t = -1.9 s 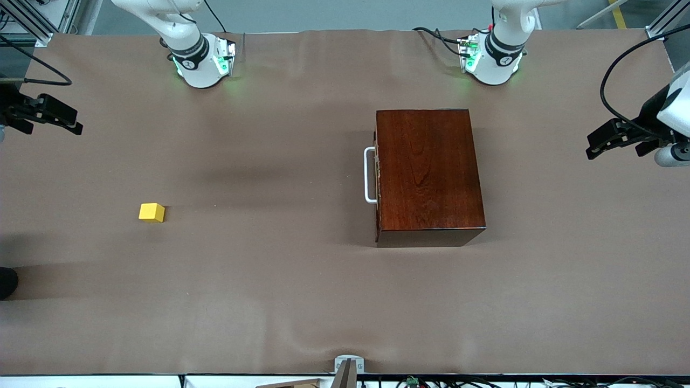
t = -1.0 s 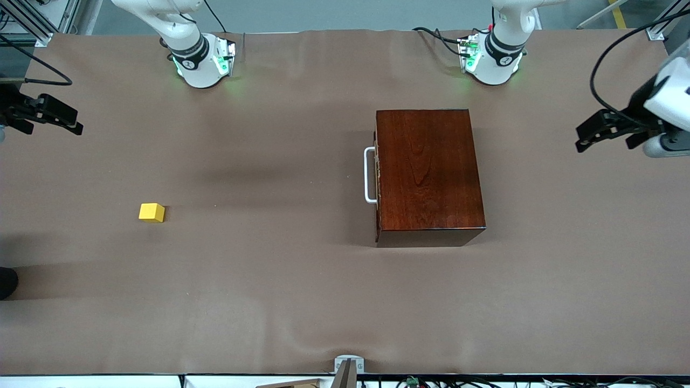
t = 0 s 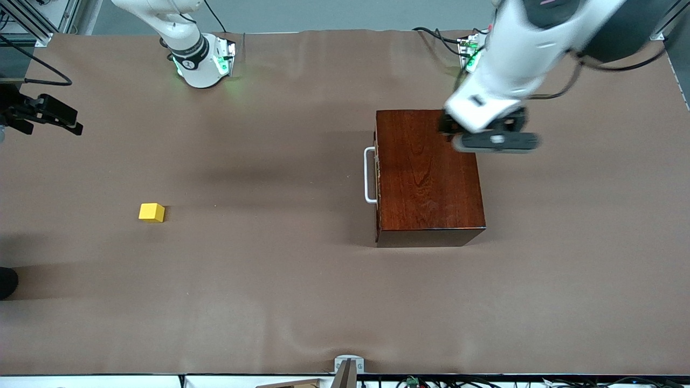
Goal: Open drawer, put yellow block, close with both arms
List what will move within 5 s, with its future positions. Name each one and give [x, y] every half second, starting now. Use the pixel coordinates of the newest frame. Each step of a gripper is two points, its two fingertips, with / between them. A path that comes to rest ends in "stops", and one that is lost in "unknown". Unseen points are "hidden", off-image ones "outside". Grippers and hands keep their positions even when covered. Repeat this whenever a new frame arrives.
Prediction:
wooden drawer with white handle: [418, 176] [418, 176] [418, 176] [418, 176] [418, 176] [418, 176] [407, 176] [390, 177] [383, 177] [376, 177] [373, 177]
robot's left gripper: [449, 138]/[492, 140] [382, 151]/[419, 152] [346, 164]/[379, 164] [338, 170]/[368, 169] [336, 177]/[366, 173] [339, 177]/[367, 173] [334, 178]/[362, 173] [309, 179]/[339, 173] [290, 177]/[320, 171] [280, 174]/[310, 168] [310, 181]/[347, 171]
robot's right gripper: [34, 130]/[80, 131] [34, 130]/[79, 131] [34, 131]/[79, 132] [37, 134]/[81, 135] [46, 146]/[89, 146] [53, 164]/[95, 165] [56, 176]/[97, 177] [66, 192]/[105, 194] [68, 203]/[105, 206] [80, 213]/[113, 216] [94, 221]/[125, 225]

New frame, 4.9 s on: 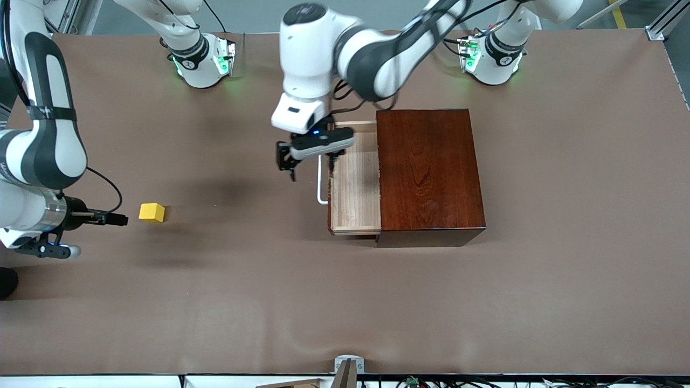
yellow block: [152, 212] [152, 212] [152, 212] [152, 212] [152, 212] [152, 212] [151, 213] [148, 214] [146, 214] [153, 213] [184, 207]
robot's left gripper: [292, 179]/[327, 170] [356, 185]/[396, 173] [450, 179]/[494, 163] [532, 167]/[580, 152] [590, 165]/[639, 150] [613, 153]/[659, 140] [602, 147]/[647, 134] [602, 142]/[649, 132] [585, 138]/[633, 132] stops
robot's right gripper: [92, 217]/[124, 221] [95, 224]/[125, 228] [101, 228]/[130, 233] [113, 227]/[140, 232] [124, 223]/[150, 227] [135, 216]/[160, 220] [143, 207]/[167, 211] [142, 205]/[158, 208] [135, 205]/[151, 208] [144, 201]/[160, 206] [176, 194]/[191, 203]

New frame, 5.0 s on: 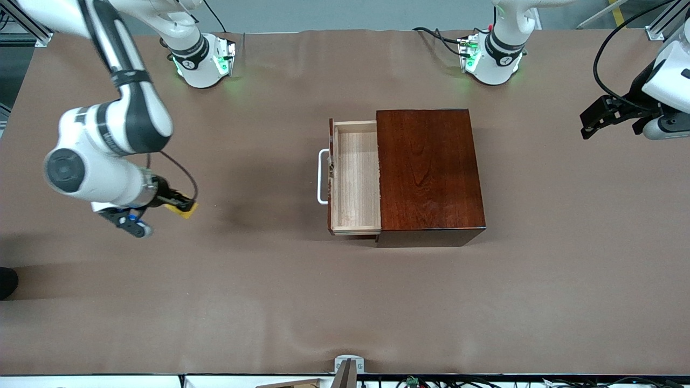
yellow block: [183, 207] [217, 194] [251, 182] [280, 170] [304, 162] [325, 158] [341, 160] [348, 164] stops
robot's left gripper: [585, 136]/[633, 131] [587, 135]/[635, 130] [588, 133]/[636, 128] [590, 130]/[638, 124] [589, 128]/[637, 123] [587, 128]/[635, 123] [584, 128]/[631, 123] [576, 127]/[623, 124] [549, 130]/[596, 128] [495, 133]/[539, 132] [430, 148]/[469, 143]
robot's right gripper: [175, 194]/[190, 203] [221, 180]/[234, 193] [257, 167]/[268, 182] [281, 154]/[291, 170] [310, 143]/[318, 160] [330, 145]/[336, 162] [346, 145]/[351, 162] [352, 151]/[356, 168] [352, 155]/[356, 171] [349, 152]/[355, 181] [321, 162]/[326, 195]

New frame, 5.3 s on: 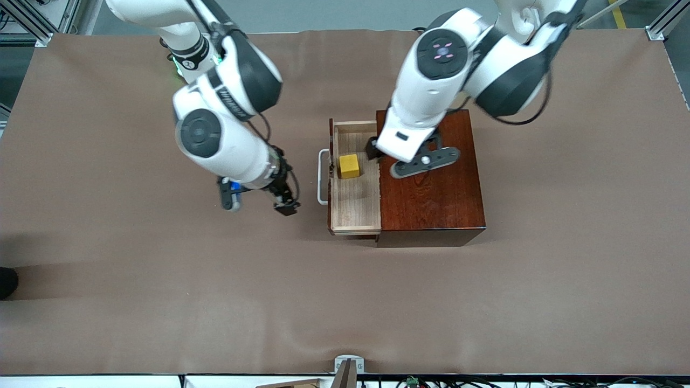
yellow block: [348, 166] [348, 166] [348, 166] [348, 166] [348, 166] [361, 166] [374, 166] hidden hidden hidden hidden
wooden drawer with white handle: [373, 177] [373, 177] [373, 177] [373, 177] [373, 177] [385, 177] [405, 176] [414, 176] stops
robot's left gripper: [379, 158]/[415, 149] [327, 175]/[357, 159] [291, 184]/[318, 168] [284, 190]/[307, 174] [294, 190]/[314, 172] [307, 192]/[325, 171] [328, 197]/[344, 173] [342, 197]/[356, 172] [347, 199]/[360, 173] [339, 201]/[355, 177] [335, 190]/[362, 167]
robot's right gripper: [289, 171]/[296, 204] [230, 174]/[242, 209] [170, 176]/[188, 208] [122, 159]/[151, 182] [87, 156]/[129, 161] [55, 136]/[99, 135] [39, 130]/[84, 129] [40, 129]/[85, 128] [40, 129]/[86, 127] [45, 130]/[91, 126] [55, 129]/[101, 125]

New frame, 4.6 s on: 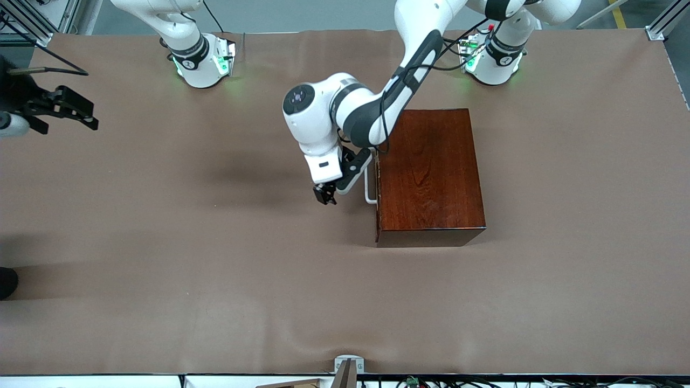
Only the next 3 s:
robot's left gripper: [335, 202]/[352, 178] [347, 189]/[374, 166] [438, 184]/[472, 159] [520, 180]/[563, 161] [565, 152]/[613, 144] [577, 121]/[623, 117] [582, 113]/[629, 112]

